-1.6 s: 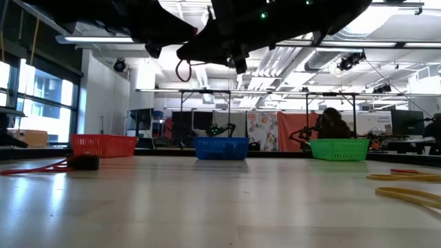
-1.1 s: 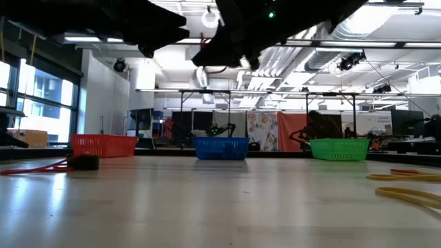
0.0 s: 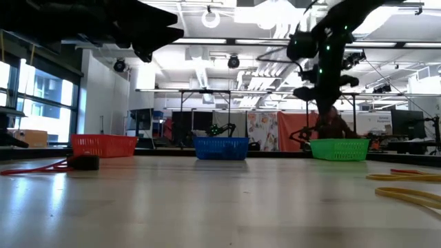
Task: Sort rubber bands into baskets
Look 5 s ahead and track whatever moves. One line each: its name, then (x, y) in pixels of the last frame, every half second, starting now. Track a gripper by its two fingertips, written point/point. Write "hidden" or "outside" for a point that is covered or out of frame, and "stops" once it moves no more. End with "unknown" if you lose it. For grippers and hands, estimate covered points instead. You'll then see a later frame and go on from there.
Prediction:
robot's left gripper: (183, 32)/(177, 20) (183, 32)/(177, 20) (183, 32)/(177, 20) (183, 32)/(177, 20) (183, 36)/(178, 24) (183, 39)/(179, 28) (183, 44)/(179, 34) stops
robot's right gripper: (322, 115)/(322, 115) (332, 138)/(332, 138) (334, 149)/(335, 148) (330, 150)/(341, 146) (317, 124)/(320, 123) (303, 108)/(303, 108) (354, 97)/(353, 99) (440, 138)/(414, 139) outside/(434, 168) outside/(437, 181) (439, 182)/(438, 182)

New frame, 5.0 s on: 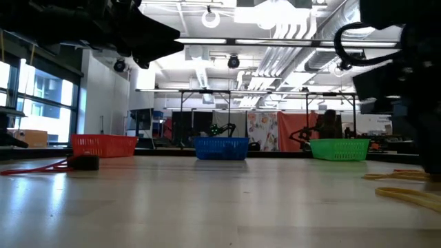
yellow rubber band: (404, 176) (314, 136) (252, 103) (232, 79) (219, 53) (216, 42) (215, 41) (206, 43) (174, 63) (140, 85) (108, 115)
robot's left gripper: (184, 46)/(180, 36) (183, 43)/(178, 34) (181, 40)/(175, 29) (181, 43)/(175, 27) (191, 51)/(185, 32) (220, 45)/(218, 27) (221, 38)/(221, 34) (217, 29)/(217, 29) (191, 39)/(191, 39) (146, 74)/(146, 74) (115, 101)/(115, 101)
robot's right gripper: (439, 182)/(438, 182) (310, 128)/(310, 128) (247, 93)/(247, 93) (232, 68)/(232, 68) (212, 29)/(212, 29) (208, 18)/(208, 18) (207, 15)/(207, 15) (206, 15)/(207, 16) (204, 12)/(213, 20) (208, 25)/(217, 32) (209, 27)/(217, 33)

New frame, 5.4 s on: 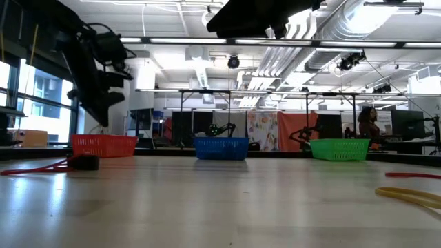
red rubber band: (415, 176) (415, 176) (415, 176) (415, 176) (415, 176) (415, 176) (415, 176) (413, 176) (402, 176) stops
robot's left gripper: (106, 125)/(106, 125) (109, 131)/(111, 132) (107, 131)/(112, 134) (110, 122)/(113, 124) (140, 78)/(140, 78) (158, 44)/(158, 44) (156, 50)/(156, 50) stops
robot's right gripper: (209, 29)/(218, 35) (210, 32)/(218, 38) (211, 41)/(219, 47) (213, 49)/(215, 50) (245, 80)/(245, 81) (386, 136)/(382, 136) outside/(437, 170) (438, 183)/(435, 180) (394, 159)/(394, 159) (334, 119)/(334, 119) (391, 153)/(391, 152)

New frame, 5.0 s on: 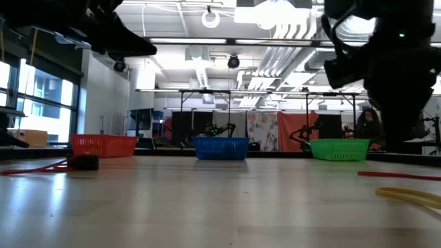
red rubber band: (401, 176) (401, 176) (372, 152) (336, 122) (316, 104) (318, 116) (329, 134) hidden hidden hidden hidden
robot's right gripper: (391, 153)/(391, 152) (413, 179)/(413, 178) (409, 180)/(409, 180) (339, 124)/(339, 124) (310, 87)/(310, 87) (315, 100)/(315, 100) (326, 129)/(326, 129) (333, 134)/(333, 134) (334, 147)/(334, 147) (334, 149)/(341, 147) (322, 128)/(322, 128)

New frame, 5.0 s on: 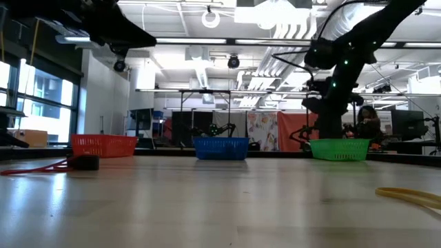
black roll: (83, 163) (83, 163) (83, 163) (83, 163) (85, 163) (86, 163) (95, 157) (121, 148) (147, 164) (150, 166) (150, 166)
red rubber band: (44, 167) (44, 167) (44, 167) (44, 167) (46, 168) (47, 168) (57, 163) (80, 153) (81, 160) (68, 171) (66, 172)
robot's left gripper: (155, 43)/(155, 43) (125, 56)/(125, 56) (82, 108)/(76, 106) (61, 145)/(50, 141) (99, 134)/(88, 135) (96, 154)/(87, 157) (95, 166)/(89, 168) (127, 135)/(127, 135) (134, 132)/(130, 132) (145, 125)/(134, 125) (155, 153)/(142, 156)
robot's right gripper: (322, 128)/(322, 128) (297, 109)/(297, 109) (300, 94)/(300, 94) (301, 91)/(301, 91) (302, 91)/(302, 91) (302, 92)/(302, 92) (304, 94)/(304, 94) stops

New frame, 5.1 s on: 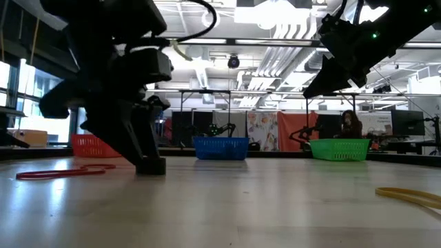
black roll: (150, 166) (171, 144) (191, 122) (209, 107) (214, 118) hidden hidden hidden hidden hidden hidden
robot's left gripper: (156, 159)/(141, 164) (152, 166)/(141, 170) (172, 145)/(172, 145) (206, 105)/(206, 105) (211, 124)/(211, 124) (208, 137)/(208, 137) (214, 121)/(214, 122) (214, 100)/(215, 101) (203, 71)/(203, 70) (197, 49)/(196, 46) (186, 47)/(184, 44)
robot's right gripper: (304, 96)/(304, 96) (304, 96)/(304, 96) (305, 97)/(305, 97) (303, 95)/(303, 95) (303, 94)/(303, 94) (303, 95)/(303, 95) (298, 96)/(298, 96) (283, 79)/(283, 79) (285, 72)/(285, 75) (364, 115)/(358, 121) outside

